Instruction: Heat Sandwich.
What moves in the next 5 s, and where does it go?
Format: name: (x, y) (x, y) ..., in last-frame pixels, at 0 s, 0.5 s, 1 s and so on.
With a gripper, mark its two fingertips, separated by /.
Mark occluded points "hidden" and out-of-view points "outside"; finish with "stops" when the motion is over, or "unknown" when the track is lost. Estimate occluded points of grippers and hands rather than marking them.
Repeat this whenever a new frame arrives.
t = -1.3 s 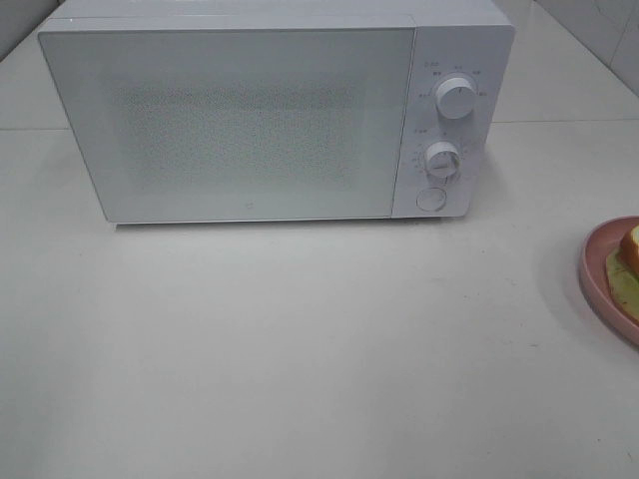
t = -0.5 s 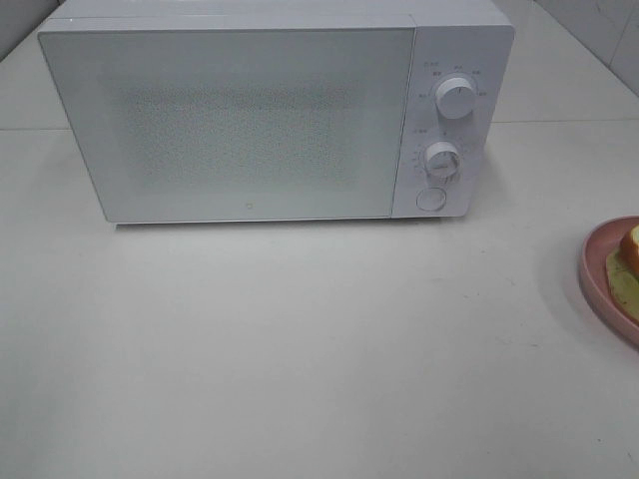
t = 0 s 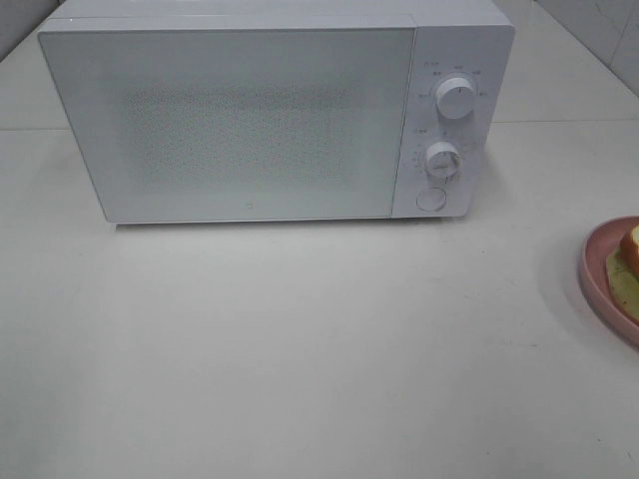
black robot gripper: outside outside outside (569, 106)/(574, 84) (533, 150)/(540, 126) (497, 214)/(507, 165) (471, 249)/(484, 193) (452, 264)/(468, 214) (454, 261)/(463, 217) (476, 259)/(480, 210) (489, 252)/(490, 221)

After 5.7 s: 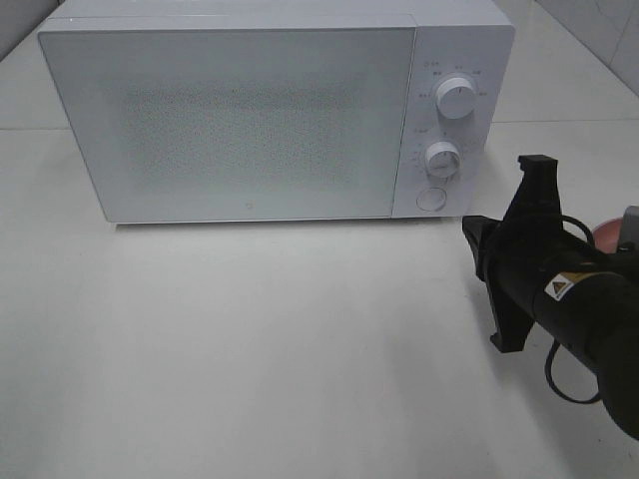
white microwave door: (238, 126) (238, 126) (238, 126) (238, 126) (238, 126) (238, 126) (224, 158) (175, 207) (148, 224) (143, 229) (142, 230)
black robot gripper: (465, 229)/(464, 220) (444, 218)/(443, 210) (428, 213)/(428, 206) (427, 205)/(427, 198) (422, 204)/(422, 197) (424, 202)/(424, 195) (424, 201)/(424, 194) (424, 201)/(424, 194) (424, 201)/(424, 194) (423, 202)/(423, 195) (421, 229)/(424, 223)

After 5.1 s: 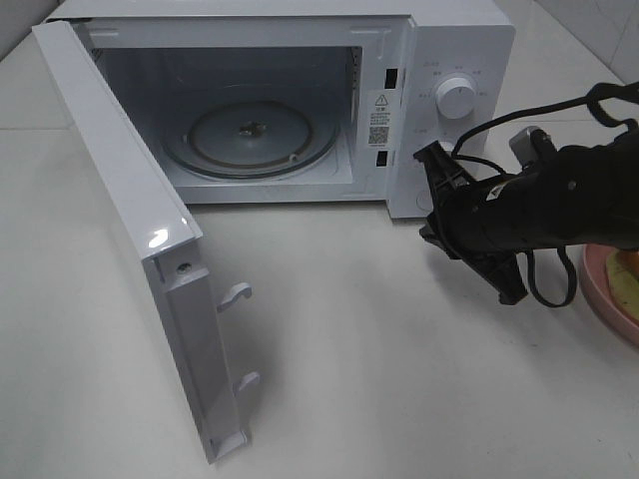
black robot gripper: (420, 236)/(424, 230) (437, 279)/(445, 274) (514, 320)/(525, 315) (588, 317)/(602, 309) (595, 273)/(635, 255) (578, 275)/(637, 253) (564, 296)/(637, 274) (545, 318)/(633, 294) (540, 329)/(625, 305) (558, 328)/(616, 307) (588, 321)/(603, 308)

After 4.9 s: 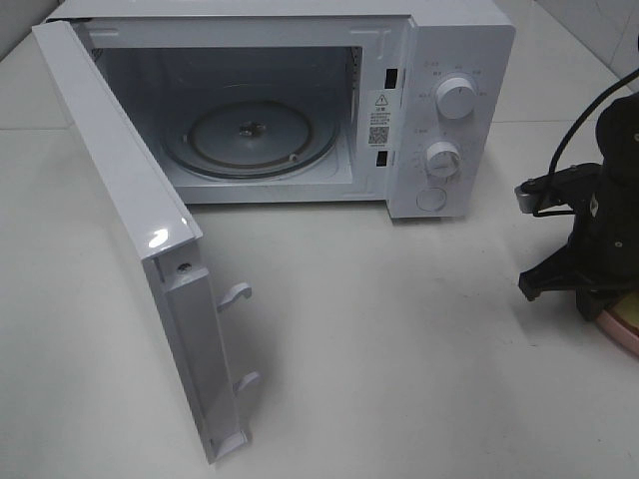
pink plate with sandwich: (637, 291) (637, 291) hidden hidden hidden (637, 277) (611, 291) (555, 304) (499, 296) (441, 267) (424, 253)
black robot gripper: (587, 320)/(602, 307) (591, 322)/(605, 308) (611, 317)/(624, 303) (621, 318)/(634, 303) (628, 323)/(637, 308) (625, 319)/(634, 303) (607, 309)/(613, 288) (587, 294)/(591, 268) (549, 271)/(551, 243) (490, 249)/(489, 224) (469, 228)/(464, 203)

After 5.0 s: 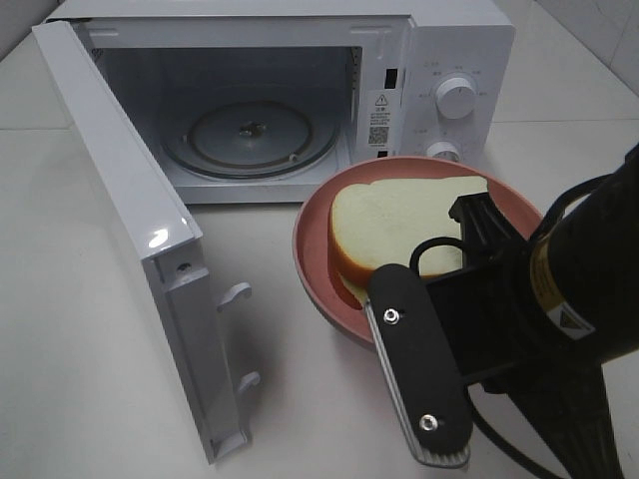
pink plate with sandwich: (424, 253) (415, 236) (416, 239) (398, 245) (359, 236) (319, 227) (282, 203) (245, 180) (229, 160) (232, 145) (234, 136)
black robot gripper: (469, 228)/(464, 203) (463, 205)/(457, 180) (469, 204)/(464, 180) (455, 205)/(450, 182) (410, 194)/(405, 171) (365, 183)/(359, 161) (323, 161)/(316, 139) (280, 140)/(274, 118) (256, 122)/(250, 101) (252, 108)/(247, 87) (253, 100)/(248, 80)

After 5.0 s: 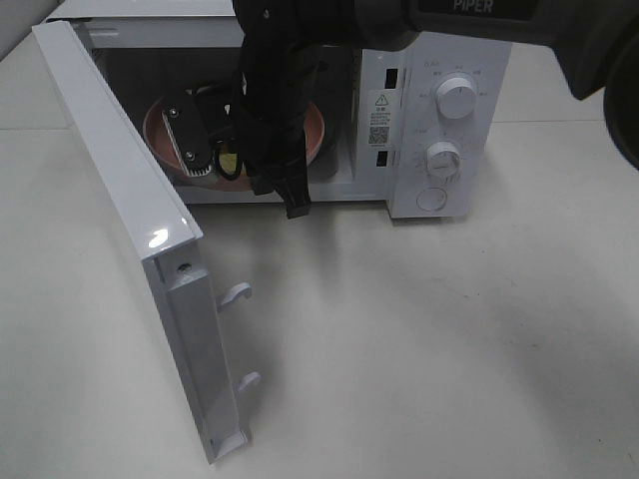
pink plate with sandwich: (234, 136) (240, 136) (246, 136) (253, 136) stops
black robot gripper: (253, 100)/(248, 80) (257, 100)/(252, 81) (261, 100)/(257, 81) (265, 101)/(262, 82) (267, 108)/(265, 72) (287, 112)/(286, 72) (308, 122)/(307, 79) (329, 135)/(330, 89) (366, 166)/(369, 114) (413, 221)/(426, 157) (472, 267)/(519, 183)

